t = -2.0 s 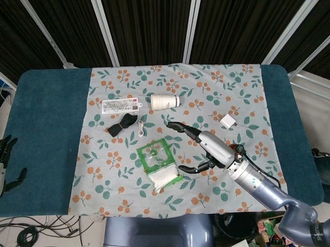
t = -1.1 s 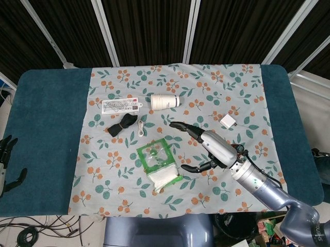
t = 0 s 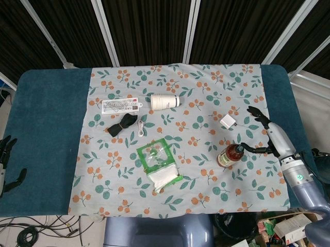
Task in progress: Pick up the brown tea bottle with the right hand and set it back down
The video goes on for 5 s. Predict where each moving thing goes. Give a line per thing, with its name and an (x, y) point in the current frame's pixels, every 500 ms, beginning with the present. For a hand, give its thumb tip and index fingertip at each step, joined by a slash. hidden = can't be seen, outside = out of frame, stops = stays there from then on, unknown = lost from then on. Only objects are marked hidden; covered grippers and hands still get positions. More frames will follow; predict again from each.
brown tea bottle: (230, 155) (230, 155) (230, 155) (230, 155) (229, 155) (228, 156) (228, 154) (230, 144) (235, 131) (234, 125) (221, 124)
right robot hand: (241, 144)/(249, 107) (252, 161)/(260, 126) (238, 163)/(246, 131) (226, 163)/(234, 132) (219, 160)/(228, 131) (217, 161)/(222, 136) (217, 157)/(218, 141) (221, 151)/(220, 137) (233, 142)/(229, 120) (225, 137)/(221, 113) (212, 135)/(209, 110)

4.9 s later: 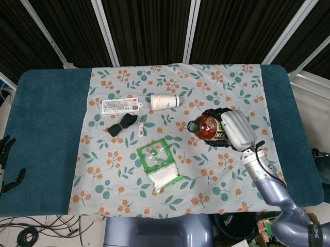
brown tea bottle: (213, 129) (255, 107) (241, 119) (221, 132) (221, 129) (243, 131) (240, 135) (236, 138) (230, 144) (225, 147) (223, 140)
right robot hand: (205, 140)/(202, 115) (242, 113)/(235, 90) (224, 127)/(227, 103) (217, 143)/(211, 120) (220, 141)/(213, 116) (227, 140)/(230, 113) (224, 141)/(227, 121) (223, 142)/(226, 128) (219, 147)/(221, 136) (214, 150)/(217, 140) (212, 142)/(215, 131)

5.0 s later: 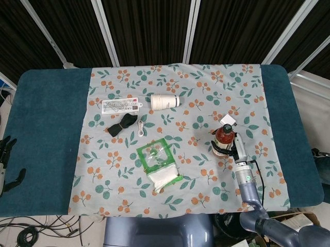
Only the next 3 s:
brown tea bottle: (223, 140) (223, 143) (220, 145) (227, 150) stops
right robot hand: (212, 142)/(215, 131) (211, 143)/(216, 131) (208, 147)/(220, 122) (220, 152)/(232, 125) (233, 165)/(240, 134) (260, 172)/(267, 141) (277, 176)/(284, 146)

